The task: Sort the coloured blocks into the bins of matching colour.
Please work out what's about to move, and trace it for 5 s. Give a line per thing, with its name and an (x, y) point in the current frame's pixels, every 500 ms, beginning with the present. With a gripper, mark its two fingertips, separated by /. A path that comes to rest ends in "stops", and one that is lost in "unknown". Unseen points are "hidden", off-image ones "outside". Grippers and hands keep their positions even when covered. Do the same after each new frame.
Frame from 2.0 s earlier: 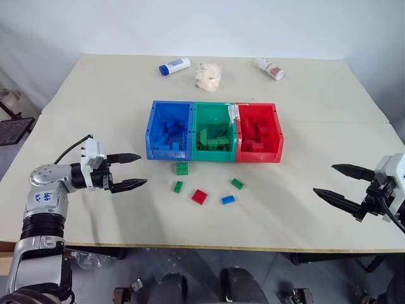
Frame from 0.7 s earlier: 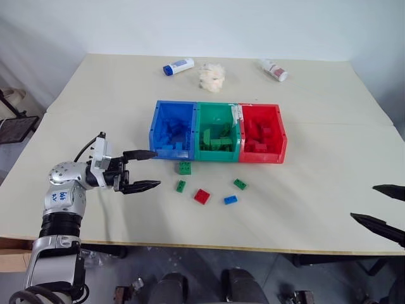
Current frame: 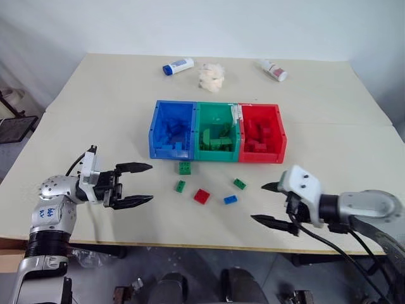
small blue block: (230, 199) (231, 199) (229, 199) (221, 140) (190, 117) (173, 127) (175, 131) stops
small green block: (239, 184) (240, 184) hidden (236, 183) (231, 183) (231, 183) (235, 183) (237, 184) (238, 184) (239, 182) (229, 152)
green square block: (185, 168) (185, 168) (185, 168) (182, 168) (177, 169) (176, 169) (180, 168) stops
left gripper: (153, 167)/(154, 197) (151, 164)/(152, 195) (149, 164)/(150, 194) (154, 160)/(156, 190) (156, 159)/(159, 189) (158, 158)/(161, 189) (162, 158)/(165, 186) (167, 159)/(170, 187) (168, 167)/(170, 196) stops
right gripper: (261, 187)/(250, 215) (228, 186)/(223, 213) (227, 196)/(225, 204) (219, 137)/(217, 144) (189, 114)/(186, 118) (204, 129)/(194, 142) (247, 164)/(235, 185) (277, 180)/(260, 203) (246, 174)/(228, 188) (238, 179)/(233, 182) (232, 143)/(220, 153)

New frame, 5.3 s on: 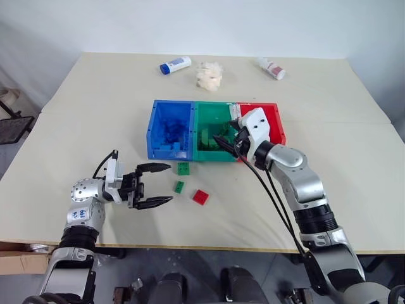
red square block: (201, 197) (200, 196) (199, 196) (199, 197) (200, 198) (253, 141) (261, 130) (258, 135) (255, 136) (257, 136) (260, 137)
left gripper: (171, 166)/(173, 198) (170, 164)/(172, 194) (167, 162)/(171, 192) (166, 165)/(169, 195) (165, 170)/(167, 200) (160, 172)/(161, 203) (162, 174)/(162, 204) (159, 172)/(160, 202) (142, 177)/(148, 206) (161, 181)/(175, 205) (180, 184)/(192, 199)
right gripper: (228, 122)/(212, 136) (256, 167)/(241, 190) (246, 184)/(234, 210) (221, 188)/(212, 208) (199, 192)/(194, 205) (258, 135)/(246, 147) (277, 117)/(253, 134) (281, 161)/(266, 185) (281, 172)/(271, 200) (267, 171)/(261, 200) (261, 171)/(255, 199)

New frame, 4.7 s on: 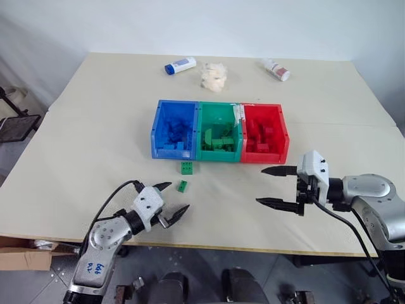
small blue block: (180, 132) (183, 133) (185, 133) (185, 133) hidden (182, 133) stops
red square block: (259, 136) (261, 137) stops
small green block: (182, 186) (185, 187) (189, 186) (211, 160) (231, 131) (228, 134) stops
green square block: (187, 168) (189, 168) (191, 168) (191, 167) (190, 168) (189, 168) (189, 168) (189, 168) (199, 168) (203, 167) (202, 167)
left gripper: (172, 182)/(190, 205) (185, 186)/(193, 196) (189, 184)/(193, 189) (210, 158)/(215, 163) (224, 130)/(232, 138) (196, 132)/(208, 153) (184, 154)/(196, 174) (172, 175)/(184, 194) (192, 168)/(198, 178) (196, 167)/(201, 175) (195, 167)/(202, 181)
right gripper: (261, 171)/(255, 199) (261, 171)/(255, 199) (266, 170)/(259, 198) (274, 163)/(264, 189) (289, 143)/(269, 168) (290, 149)/(273, 176) (284, 157)/(273, 186) (278, 165)/(274, 195) (283, 165)/(276, 195) stops

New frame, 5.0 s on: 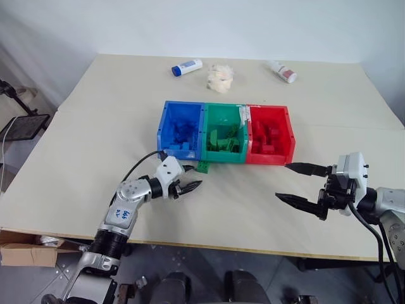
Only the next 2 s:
green square block: (202, 167) (204, 166) (206, 166) (220, 145) (234, 125)
left gripper: (195, 167)/(202, 181) (197, 164)/(212, 181) (201, 161)/(220, 177) (214, 140)/(231, 155) (227, 120)/(241, 132)
right gripper: (284, 165)/(275, 194) (285, 164)/(275, 193) (285, 164)/(275, 193) (292, 160)/(278, 188) (299, 155)/(282, 182)

